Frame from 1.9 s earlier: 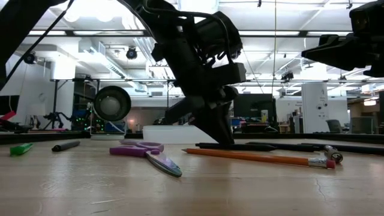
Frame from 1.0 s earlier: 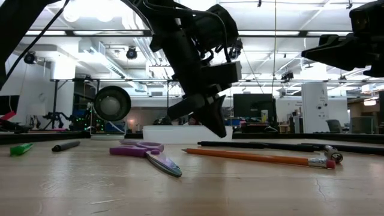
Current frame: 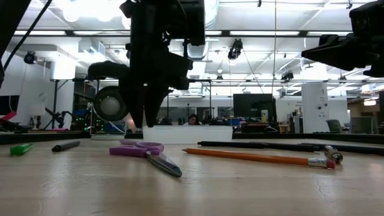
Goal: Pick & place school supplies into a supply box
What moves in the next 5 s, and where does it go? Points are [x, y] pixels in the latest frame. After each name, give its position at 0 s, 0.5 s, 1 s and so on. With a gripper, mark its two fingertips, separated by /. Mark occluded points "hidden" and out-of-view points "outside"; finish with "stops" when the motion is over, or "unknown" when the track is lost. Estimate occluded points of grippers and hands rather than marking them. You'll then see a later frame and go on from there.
small lilac pen: [137, 143] [137, 143] [137, 143] [134, 143] [139, 136] [159, 120] [183, 115] [191, 116] hidden hidden hidden
robot's left gripper: [150, 127]/[141, 128] [153, 139]/[144, 140] [151, 150]/[142, 151] [147, 152]/[143, 152] [145, 145]/[144, 145] [177, 118]/[176, 119] [207, 114]/[207, 115] [213, 109]/[212, 111] [213, 108]/[211, 112] [208, 111]/[206, 115] [214, 112]/[210, 115]

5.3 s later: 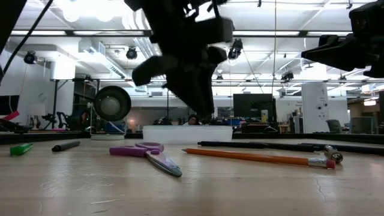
orange pencil: [259, 158] [259, 158] [259, 158] [259, 158] [258, 158] [260, 158] [259, 156] [245, 153] [234, 153] stops
robot's left gripper: [210, 115]/[205, 118] [218, 122]/[211, 124] [201, 143]/[194, 146] [198, 150]/[191, 153] [196, 155]/[190, 158] [195, 158]/[194, 158] [189, 154]/[189, 154] [187, 141]/[187, 141] [190, 125]/[190, 125] [185, 129]/[185, 129] [156, 135]/[150, 137]

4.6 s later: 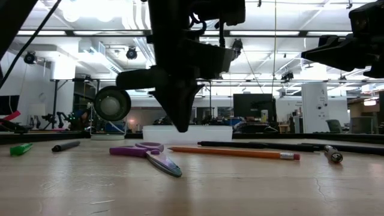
purple scissors: [149, 155] [149, 155] [149, 155] [150, 154] [174, 134] [211, 103] [208, 100] [199, 102] [193, 109] [191, 114] [191, 120]
robot's left gripper: [181, 131]/[181, 131] [155, 138]/[147, 139] [159, 146]/[152, 149] [152, 148]/[151, 148] [175, 108]/[175, 108] [191, 86]/[191, 86] [184, 77]/[184, 77] [175, 86]/[175, 86] [169, 91]/[169, 91] [168, 98]/[168, 98] [167, 104]/[167, 104]

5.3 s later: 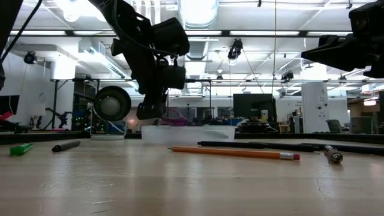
robot's left gripper: [165, 110]/[165, 110] [166, 111]/[165, 113] [168, 109]/[167, 112] [182, 114]/[180, 117] [176, 115]/[173, 118] [147, 120]/[143, 122] [88, 119]/[81, 120] [43, 127]/[33, 126] [38, 129]/[19, 128] [38, 145]/[9, 144] [30, 161]/[6, 163]

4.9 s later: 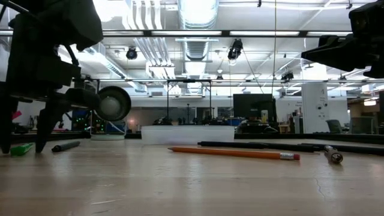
green pen: [21, 149] [27, 149] [43, 133] [98, 115] [162, 108] [181, 105] [189, 102] [193, 101] hidden hidden hidden
robot's left gripper: [30, 162]/[1, 163] [25, 161]/[20, 161] [48, 133]/[43, 133] [113, 112]/[110, 113] [180, 107]/[179, 109] [212, 98]/[211, 100] [203, 96]/[203, 97] [202, 94]/[201, 102] [197, 98]/[195, 106] [187, 104]/[186, 111] [158, 105]/[162, 109]

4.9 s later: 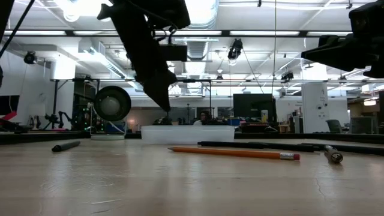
dark grey marker: [66, 146] [66, 146] [66, 146] [66, 146] [66, 146] [66, 146] [66, 146] [64, 146] [96, 125] [136, 107] [161, 101]
robot's left gripper: [165, 105]/[167, 109] [138, 116]/[145, 118] [119, 123]/[130, 122] [92, 118]/[105, 118] [64, 120]/[79, 121] [60, 130]/[74, 132] [59, 155]/[74, 156] [64, 155]/[65, 156] [102, 125]/[103, 125] [141, 107]/[142, 107] [166, 98]/[166, 99]

